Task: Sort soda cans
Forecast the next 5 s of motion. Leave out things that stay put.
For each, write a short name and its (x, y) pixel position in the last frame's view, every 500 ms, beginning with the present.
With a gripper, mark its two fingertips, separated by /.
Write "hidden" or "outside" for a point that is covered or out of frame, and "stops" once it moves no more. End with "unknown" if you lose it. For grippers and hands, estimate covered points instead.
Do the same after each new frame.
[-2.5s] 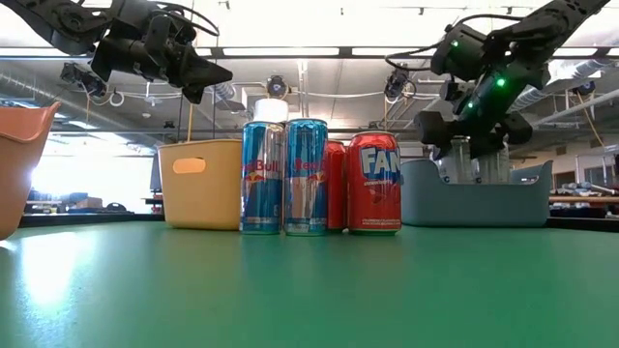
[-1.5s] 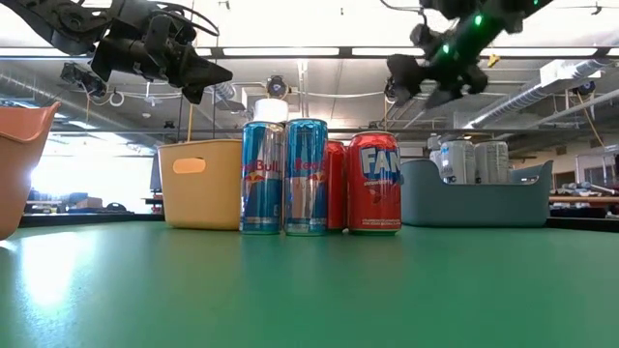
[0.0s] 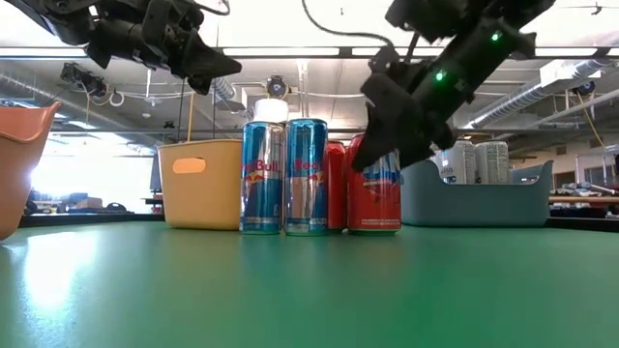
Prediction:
red strawberry Fanta can: (374, 184) (308, 170) (241, 155) (201, 143) (202, 133) (203, 123) (181, 138) (159, 154) (146, 163) stops
robot's left gripper: (241, 68)/(241, 67) (243, 44)/(242, 43) (222, 19)/(221, 19) outside outside outside outside outside outside outside outside
robot's right gripper: (353, 168)/(379, 174) (350, 136)/(365, 151) (260, 106)/(282, 131) (146, 143)/(178, 157) (116, 139)/(160, 159) (195, 59)/(212, 85) (182, 80)/(204, 98) (138, 99)/(169, 123) (136, 103)/(176, 132) (130, 79)/(171, 114) (171, 16)/(200, 56)

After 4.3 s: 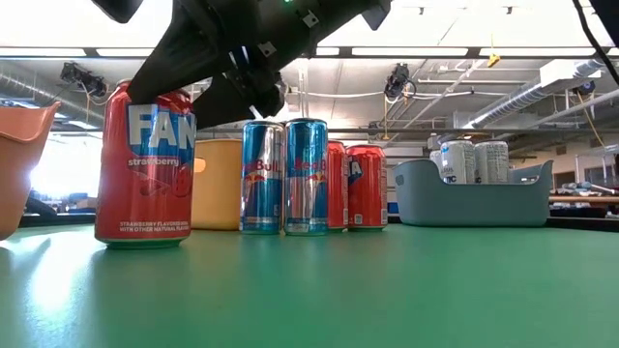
robot's left gripper: outside outside outside outside outside outside (235, 5)/outside (222, 62)/(210, 21) (178, 89)/(159, 47) (165, 97)/(141, 59) (160, 124)/(130, 93)
robot's right gripper: (132, 96)/(174, 126) (132, 68)/(172, 103) outside/(254, 2) outside (275, 62)/(275, 62) (298, 101)/(298, 101) (327, 92)/(327, 92) (337, 89)/(337, 89) (340, 85)/(340, 85) (340, 84)/(340, 84) (342, 79)/(342, 79)

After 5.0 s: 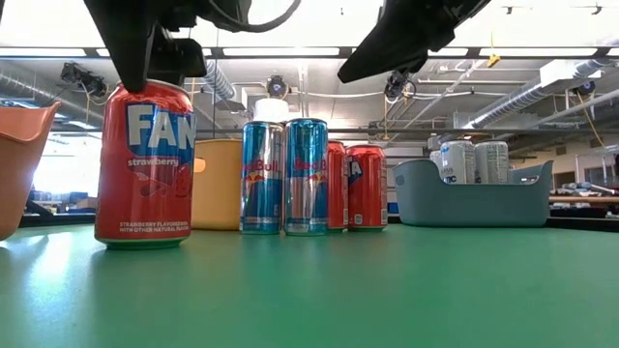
red strawberry Fanta can: (146, 163) (150, 163) (155, 163) (163, 163) (177, 161) (183, 160) (183, 160) (185, 160) (167, 121) (95, 41) (5, 64)
robot's left gripper: (160, 124)/(130, 93) (178, 125)/(150, 97) (170, 124)/(139, 92) (178, 125)/(149, 90) (199, 117)/(177, 80) (201, 80)/(179, 26) (196, 94)/(168, 40) (197, 144)/(156, 114) (198, 130)/(171, 105) (88, 31)/outside outside
robot's right gripper: (342, 79)/(342, 79) (342, 78)/(342, 78) (342, 78)/(342, 78) (342, 79)/(342, 79) (333, 62)/(333, 62) stops

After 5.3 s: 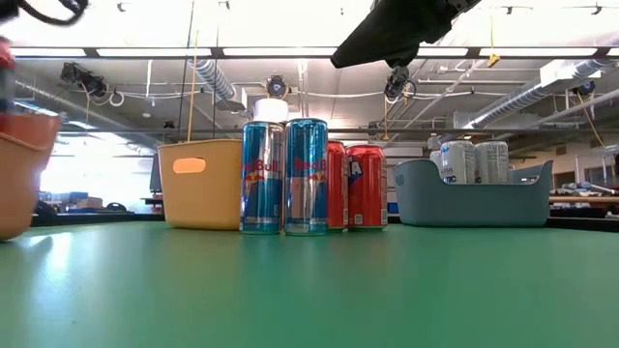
red strawberry Fanta can: (2, 108) (73, 152) (25, 145) (14, 162) (15, 163) (10, 160) (7, 155) (7, 159) (8, 163) stops
salmon pink plastic bin: (20, 175) (64, 180) (66, 180) (65, 180) (64, 179) (62, 179) stops
robot's left gripper: outside (81, 134)/(75, 126) (21, 119)/(9, 117) (3, 140)/outside outside outside outside outside (8, 79)/(11, 58) (153, 36)/(161, 5) (236, 25)/(236, 24)
robot's right gripper: (336, 62)/(336, 62) (336, 62)/(336, 62) (339, 61)/(339, 61) (343, 62)/(343, 62) (343, 60)/(343, 60) (341, 59)/(341, 59) (340, 57)/(340, 57) (338, 55)/(338, 55) (337, 53)/(337, 53) (324, 47)/(324, 51) (315, 52)/(321, 64)

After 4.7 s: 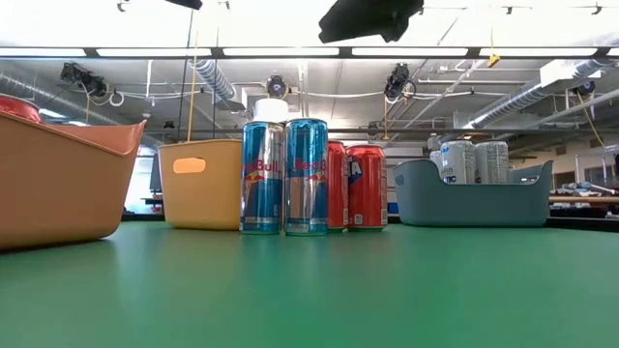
blue and silver Red Bull can: (306, 177) (306, 177) (306, 177) (306, 177) (301, 155) (297, 133) (293, 111) (289, 131) (285, 152) (280, 172) (276, 183)
blue and silver Red Bull can: (262, 178) (262, 178) (262, 178) (262, 178) (252, 179) (243, 180) (233, 182) (225, 191) (217, 201) (209, 211) (213, 211)
robot's left gripper: (203, 8)/outside (247, 2)/(247, 2) (238, 9)/(238, 9) (243, 25)/(243, 24) stops
robot's right gripper: (321, 30)/(322, 39) (299, 60)/(309, 75) (290, 113)/(306, 124) (294, 129)/(304, 135) (295, 128)/(302, 135) (289, 41)/(293, 56) (290, 76)/(299, 82) (277, 132)/(287, 134) (278, 143)/(289, 146) (275, 142)/(286, 147) (274, 158)/(287, 163)

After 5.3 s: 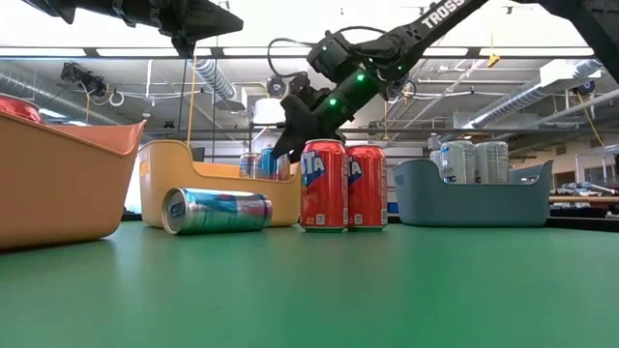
blue and silver Red Bull can: (217, 211) (217, 211) (213, 211) (235, 212) (244, 212) (243, 175) (229, 67) (218, 71) (226, 72) (235, 73) (234, 119)
robot's left gripper: (244, 26)/(244, 26) (234, 10)/(234, 10) (200, 6)/(200, 6) (198, 17)/(198, 17) (198, 21)/(198, 21) (199, 16)/(199, 16) outside outside (188, 16)/(188, 16) (216, 52)/(216, 52) (209, 39)/(209, 39)
robot's right gripper: (271, 154)/(286, 160) (262, 85)/(268, 95) (206, 117)/(204, 123) (205, 204)/(197, 199) (231, 228)/(212, 219) (218, 212)/(202, 203) outside/(214, 6) (188, 39)/(196, 47) (204, 47)/(218, 56) (222, 44)/(234, 56) (218, 86)/(233, 96)

